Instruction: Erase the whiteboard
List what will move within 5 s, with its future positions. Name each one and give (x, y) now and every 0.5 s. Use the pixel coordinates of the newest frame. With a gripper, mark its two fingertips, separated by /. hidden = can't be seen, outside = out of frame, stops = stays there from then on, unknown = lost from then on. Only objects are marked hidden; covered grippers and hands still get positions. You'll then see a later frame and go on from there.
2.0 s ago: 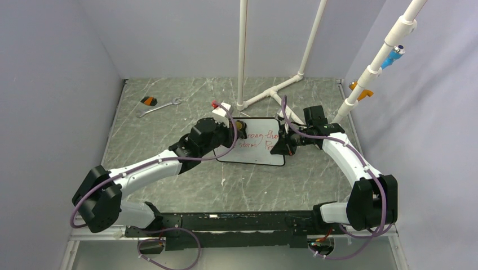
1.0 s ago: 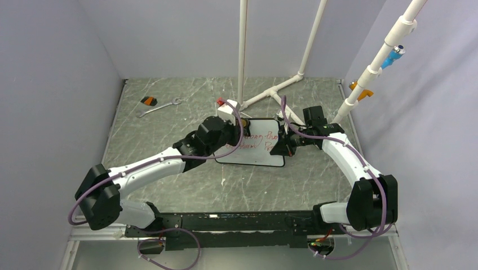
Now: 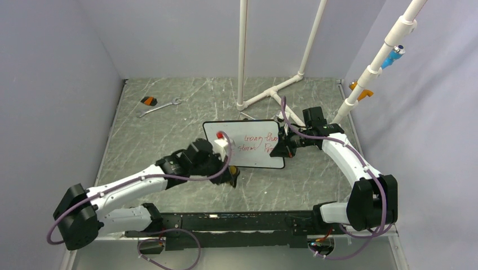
whiteboard with red writing: (244, 144) (245, 144) (245, 144) (245, 145) (246, 148) (245, 152) (244, 153) (243, 152) (241, 152) (234, 157) (230, 153)
yellow and black eraser: (233, 176) (236, 185) (237, 189) stops
robot's left gripper: (232, 178)/(233, 178) (233, 190)/(240, 194) (229, 183)/(242, 192) (201, 146)/(216, 155) (203, 140)/(212, 146) (214, 143)/(218, 149) (217, 144)/(219, 148) (217, 144)/(217, 145) (215, 146)/(215, 146) (208, 151)/(209, 152) (207, 147)/(207, 147)
robot's right gripper: (270, 154)/(270, 154) (271, 155)/(271, 154) (271, 155)/(271, 154) (272, 155)/(272, 155) (272, 158)/(272, 158) (272, 162)/(272, 162) (271, 163)/(272, 162) (273, 159)/(273, 158) (276, 158)/(280, 146) (289, 132)/(301, 115) (281, 149)/(285, 127)

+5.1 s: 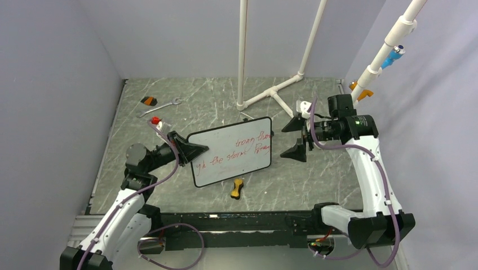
whiteboard with red writing: (230, 151) (224, 146) (217, 142) (214, 148) (216, 149) (221, 154) (230, 164) (227, 159) (226, 157) stops
yellow and black eraser: (237, 189) (237, 189) (237, 189) (237, 189) (237, 188) (240, 175) (247, 147) (240, 151) (236, 153) (239, 149) (240, 146)
robot's left gripper: (207, 146)/(207, 146) (202, 144)/(203, 144) (197, 142)/(198, 142) (197, 148)/(197, 148) (197, 148)/(198, 148) (203, 152)/(204, 152) (211, 157)/(211, 157) (208, 156)/(208, 156) stops
robot's right gripper: (280, 155)/(281, 132) (266, 187)/(253, 165) (244, 197)/(231, 178) (241, 196)/(231, 185) (240, 195)/(234, 189) (242, 178)/(242, 177) (248, 146)/(248, 145) (236, 159)/(236, 159) (243, 148)/(243, 147) (241, 144)/(241, 143) (233, 151)/(234, 150)

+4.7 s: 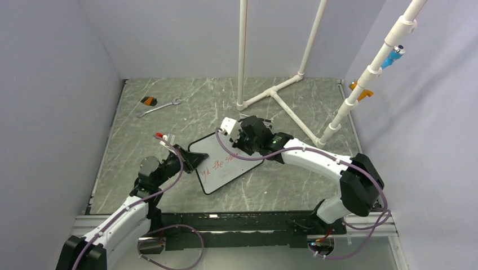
robot's right gripper: (239, 145)/(240, 144) (237, 145)/(237, 144) (233, 153)/(234, 152) (232, 158)/(233, 157) (241, 145)/(241, 145) (241, 148)/(241, 148) (234, 157)/(235, 157) (243, 146)/(244, 145) (236, 154)/(236, 153) (236, 148)/(236, 147) (240, 140)/(240, 140)

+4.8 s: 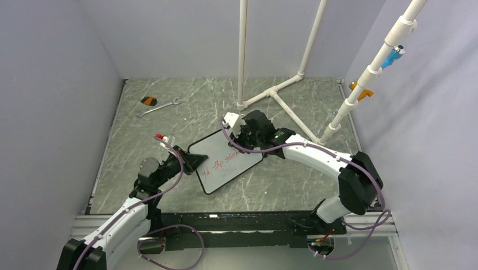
yellow and black eraser: (238, 145) (236, 147) (235, 150) (242, 144) (236, 148) (241, 145) (238, 151) (238, 153) (244, 147) (248, 145) (243, 151)
robot's right gripper: (237, 144)/(237, 144) (230, 155)/(231, 154) (239, 144)/(240, 143) (240, 145)/(240, 144) (235, 149)/(236, 148) (243, 141)/(243, 141) (244, 145)/(245, 144) (238, 155)/(238, 154) (245, 146)/(245, 145) (247, 145)/(247, 144) (242, 152)/(242, 151)

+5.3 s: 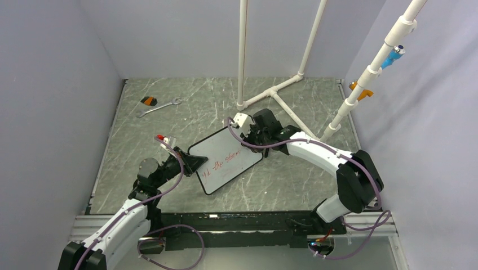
yellow and black eraser: (249, 145) (249, 147) (246, 152) (245, 152) (246, 147) (242, 149) (245, 145) (248, 140) (248, 140) (253, 134) (250, 136)
robot's right gripper: (249, 145)/(249, 144) (245, 152)/(245, 151) (244, 154)/(244, 153) (246, 150)/(246, 149) (239, 152)/(239, 151) (246, 142)/(247, 141) (247, 142)/(247, 141) (243, 143)/(243, 142) (251, 134)/(252, 134) (250, 135)/(250, 135) (246, 139)/(247, 138)

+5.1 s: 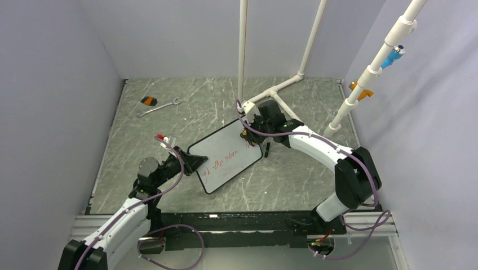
yellow and black eraser: (249, 138) (251, 136) (254, 134) (253, 137) (252, 141) (253, 139) (252, 143) (251, 145) (255, 142) (258, 139) (258, 135)
robot's right gripper: (248, 137)/(248, 136) (250, 133)/(251, 133) (254, 130)/(255, 129) (246, 146)/(246, 145) (256, 134)/(256, 134) (249, 143)/(250, 142) (252, 141)/(252, 140) (254, 141)/(254, 140) (250, 146)/(250, 146) (258, 138)/(259, 137) (257, 136)/(258, 135)

